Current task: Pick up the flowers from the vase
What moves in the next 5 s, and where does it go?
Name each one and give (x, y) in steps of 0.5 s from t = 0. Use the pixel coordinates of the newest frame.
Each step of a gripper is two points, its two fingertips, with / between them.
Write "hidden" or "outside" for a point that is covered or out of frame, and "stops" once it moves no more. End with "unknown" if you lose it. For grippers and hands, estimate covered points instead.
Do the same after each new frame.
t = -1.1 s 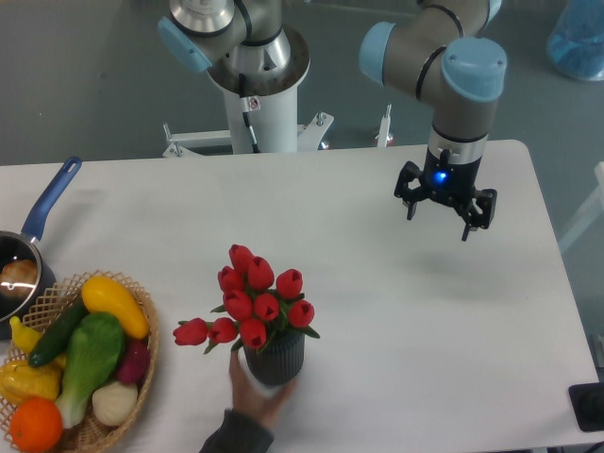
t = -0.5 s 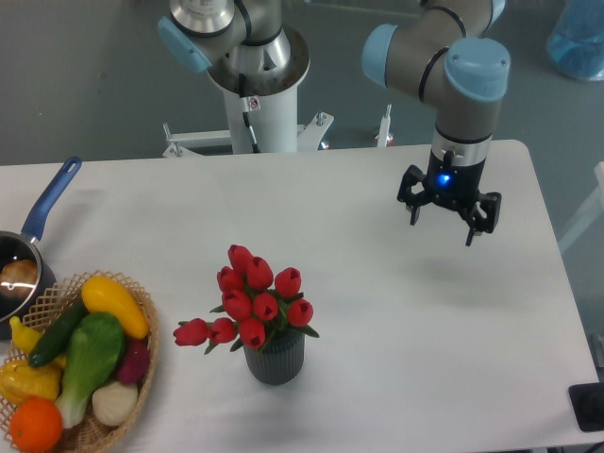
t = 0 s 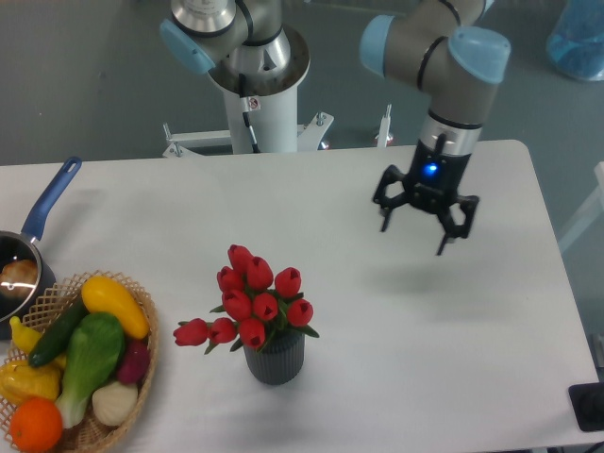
red tulip bouquet: (251, 303) (251, 303) (251, 303) (251, 303) (247, 307) (249, 311) (267, 293) (291, 261) (343, 219) (407, 204) (431, 236)
dark ribbed vase: (273, 340) (273, 340) (273, 340) (273, 340) (272, 340) (266, 338) (261, 332) (261, 332) (261, 332) (260, 330) (244, 305)
gripper: (444, 247)/(392, 227) (351, 277)/(303, 246) (325, 293)/(278, 257) (298, 326)/(254, 283) (275, 329)/(245, 296) (261, 312)/(261, 312) (273, 292)/(273, 292) (288, 268)/(288, 268) (327, 229)/(327, 229) (400, 208)/(400, 208) (456, 248)/(456, 248)

